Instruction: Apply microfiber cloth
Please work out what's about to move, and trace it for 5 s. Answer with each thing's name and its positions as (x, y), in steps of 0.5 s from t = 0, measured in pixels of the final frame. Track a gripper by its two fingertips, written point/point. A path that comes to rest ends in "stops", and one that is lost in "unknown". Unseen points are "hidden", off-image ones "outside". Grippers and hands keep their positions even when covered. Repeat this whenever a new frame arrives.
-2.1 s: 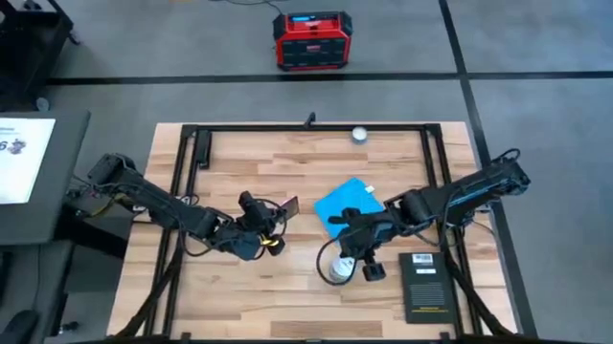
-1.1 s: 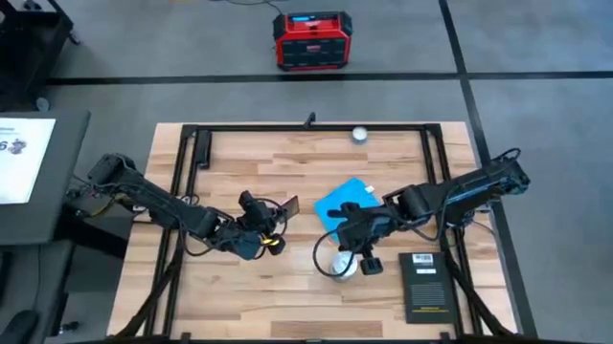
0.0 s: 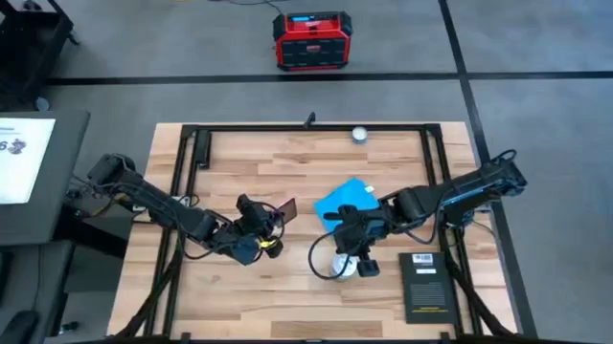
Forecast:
smartphone with pink case: (281, 215) (283, 214) (283, 216) (280, 209) (276, 206) (273, 202) (275, 199) (277, 198) (277, 197) (280, 193) (283, 189)
blue microfiber cloth: (347, 208) (347, 208) (347, 208) (347, 208) (347, 208) (347, 208) (347, 208) (346, 208) (340, 205) (327, 200) (315, 196)
left gripper: (284, 214)/(281, 211) (286, 212)/(283, 209) (287, 214)/(284, 211) (284, 208)/(281, 205) (281, 205)/(277, 202) (277, 202)/(274, 198) (278, 198)/(275, 195) (281, 197)/(278, 194) (281, 196)/(278, 193) (284, 193)/(281, 189) (286, 189)/(283, 186)
right gripper: (336, 251)/(339, 253) (335, 251)/(338, 253) (338, 251)/(341, 253) (344, 236)/(348, 238) (351, 227)/(354, 229) (358, 218)/(361, 220) (356, 212)/(361, 221) (347, 205)/(353, 224) (340, 203)/(343, 213) (331, 197)/(333, 205) (322, 191)/(322, 196)

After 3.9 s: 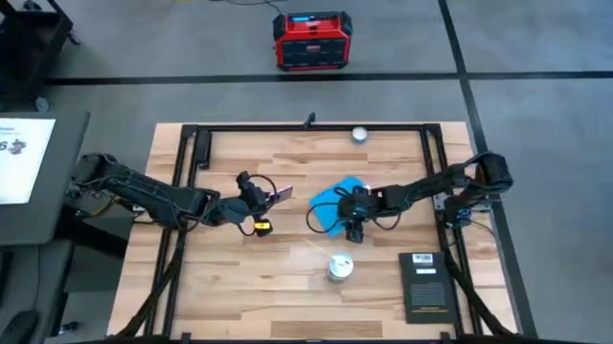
smartphone with pink case: (277, 198) (280, 194) (283, 190) (285, 185) (288, 184) stops
blue microfiber cloth: (342, 205) (330, 201) (318, 197) (306, 193) (295, 197) (290, 200) (291, 200) (293, 197) stops
left gripper: (281, 197)/(278, 194) (283, 193)/(280, 190) (286, 190)/(283, 186) (288, 186)/(285, 183) stops
right gripper: (342, 204)/(345, 215) (333, 198)/(335, 206) (323, 192)/(324, 198) (314, 186)/(314, 189) (302, 189)/(302, 192) (297, 188)/(297, 191) (298, 185)/(298, 188) (300, 181)/(300, 184) stops

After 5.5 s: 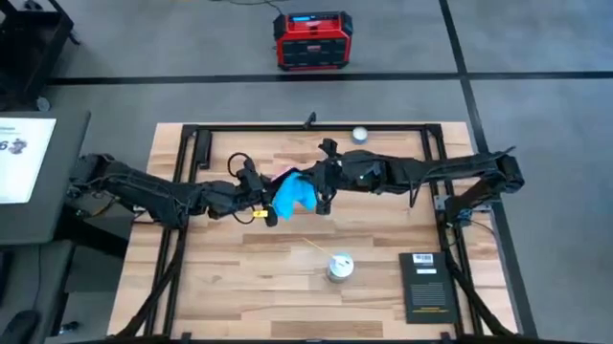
smartphone with pink case: (289, 182) (288, 189) (288, 193) (287, 192) (286, 192) (279, 193) (269, 197) (261, 210) (259, 225) (255, 232) (251, 232)
blue microfiber cloth: (293, 194) (313, 186) (343, 184) (358, 183) (363, 195) (353, 212) (347, 222) stops
left gripper: (290, 183)/(286, 179) (291, 190)/(287, 186) (291, 193)/(287, 190) (290, 192)/(286, 189) (290, 192)/(286, 189) (282, 193)/(279, 190) (272, 197)/(268, 196) (262, 210)/(259, 212) (258, 224)/(255, 227) (254, 229)/(251, 233) (252, 229)/(249, 233)
right gripper: (297, 174)/(297, 177) (323, 173)/(323, 176) (355, 179)/(355, 182) (372, 181)/(372, 183) (367, 199)/(368, 202) (355, 207)/(355, 218) (349, 212)/(346, 227) stops

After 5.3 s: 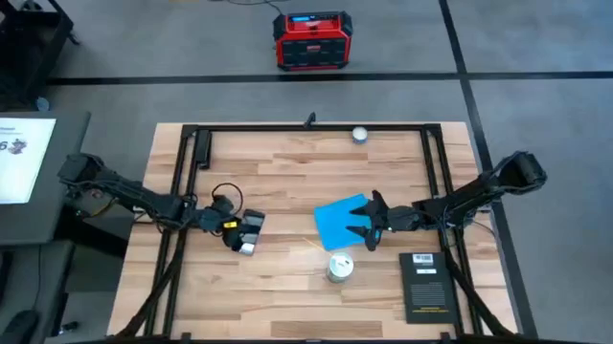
left gripper: (251, 229)/(248, 233) (254, 230)/(250, 234) (255, 227)/(252, 235) (251, 220)/(251, 229) (249, 213)/(248, 217) (251, 208)/(250, 210) (252, 205)/(251, 207) (252, 205)/(251, 207) (251, 207)/(250, 209) (241, 208)/(240, 209) (240, 207)/(239, 209)
right gripper: (349, 212)/(346, 227) (350, 212)/(347, 227) (358, 214)/(356, 224) (368, 216)/(368, 219) (369, 207)/(369, 209) (367, 197)/(367, 199) (371, 196)/(371, 198) (379, 196)/(379, 197) stops

